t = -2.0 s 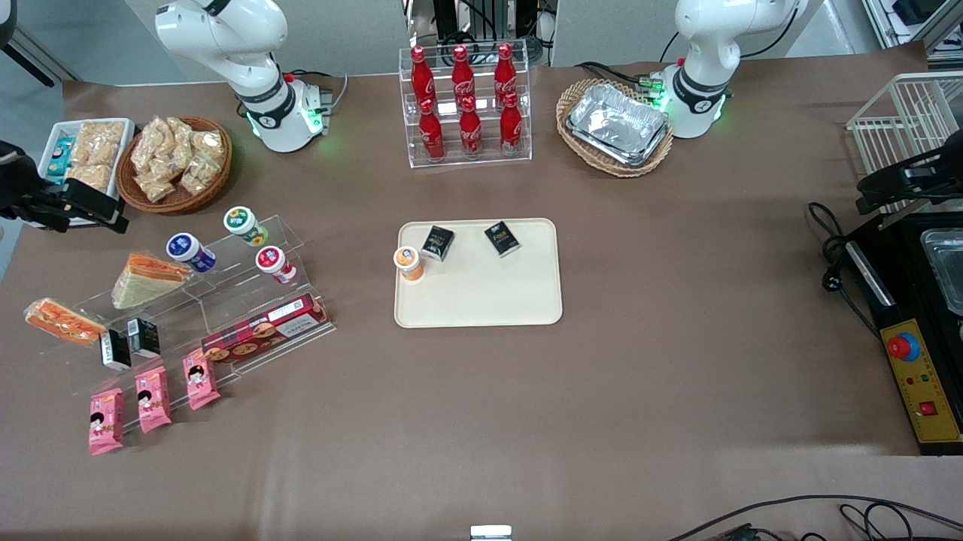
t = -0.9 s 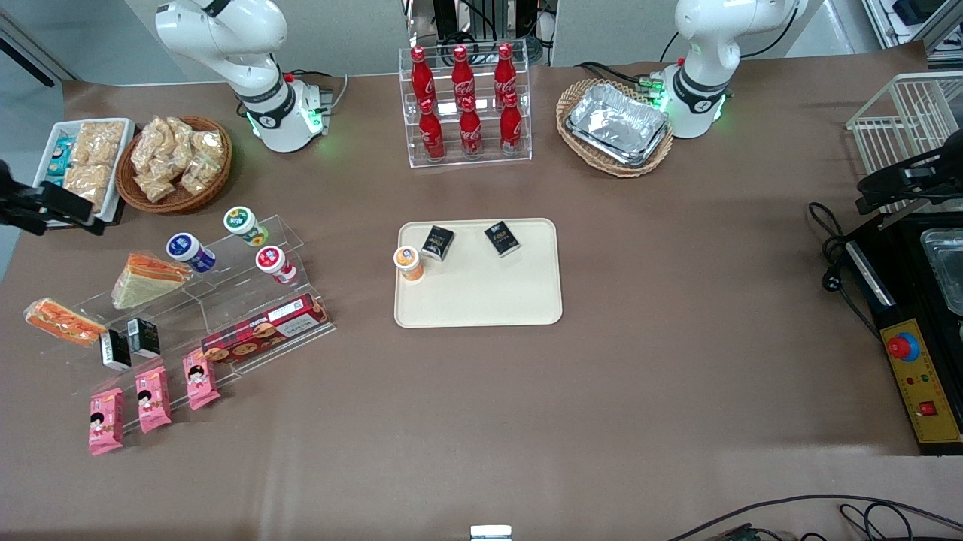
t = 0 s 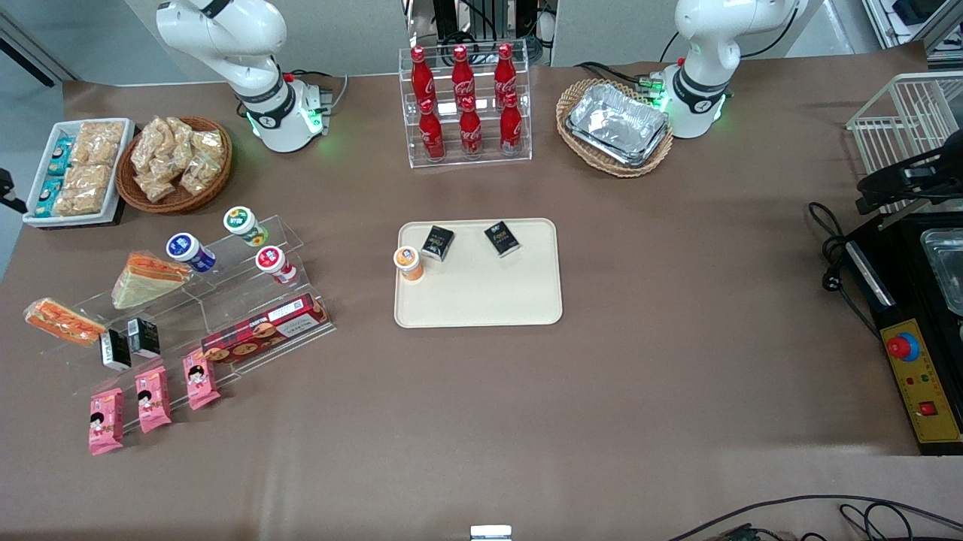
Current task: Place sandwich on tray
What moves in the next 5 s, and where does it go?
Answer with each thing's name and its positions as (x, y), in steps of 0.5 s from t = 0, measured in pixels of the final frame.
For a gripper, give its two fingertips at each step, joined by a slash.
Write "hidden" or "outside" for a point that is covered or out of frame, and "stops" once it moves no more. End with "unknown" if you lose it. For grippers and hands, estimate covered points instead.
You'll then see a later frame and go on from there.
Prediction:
wrapped triangular sandwich: (65, 322) (65, 322) (65, 322) (65, 322) (65, 322) (65, 322) (65, 322) (66, 323) (66, 324) (56, 322) (41, 318)
left gripper: (9, 182)/(24, 209) (2, 213)/(14, 242) (10, 258)/(0, 282) (31, 276)/(0, 315) (42, 283)/(8, 328) (56, 288)/(22, 335) (64, 294)/(34, 336) (66, 301)/(41, 335) (67, 307)/(47, 334) (56, 307)/(39, 331) (39, 302)/(23, 326)

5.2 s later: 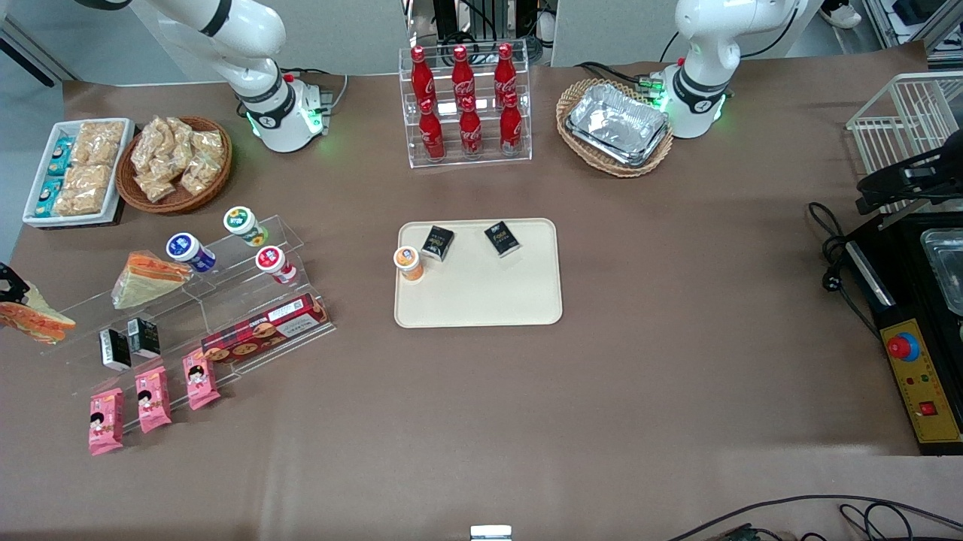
wrapped triangular sandwich: (36, 317) (108, 318) (198, 308) (294, 280) (375, 257) (419, 263) (450, 278) (468, 290) (472, 297) stops
left gripper: (33, 301)/(18, 325) (104, 300)/(89, 324) (196, 290)/(181, 316) (295, 271)/(279, 294) (382, 254)/(360, 274) (426, 263)/(400, 274) (454, 283)/(428, 281) (467, 296)/(442, 288) (469, 303)/(445, 294) (472, 307)/(447, 296) (475, 310)/(448, 297)

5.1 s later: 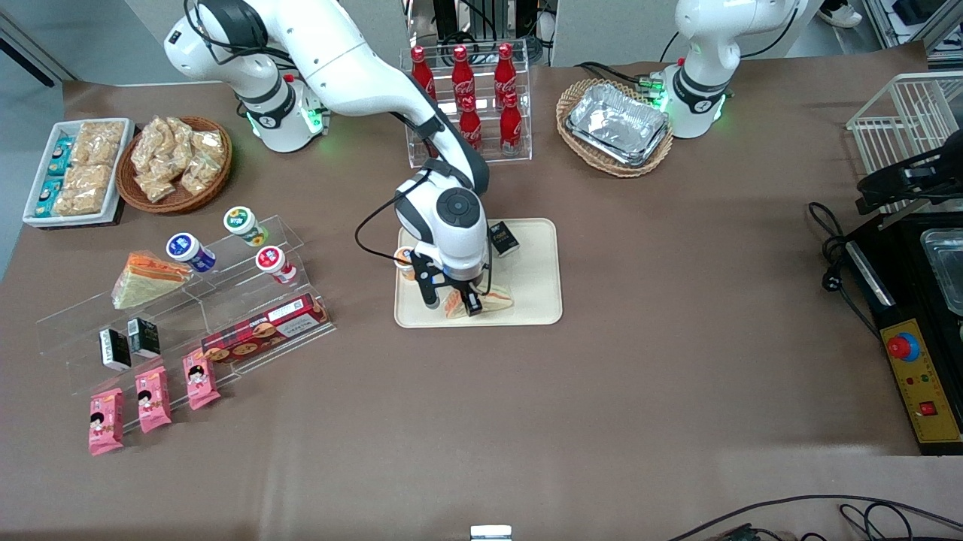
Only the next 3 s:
left gripper: (476, 311)/(448, 298) (481, 317)/(436, 305) (481, 305)/(436, 295) (483, 265)/(424, 257) (424, 241)/(366, 250) (326, 218)/(294, 239) (214, 219)/(212, 241)

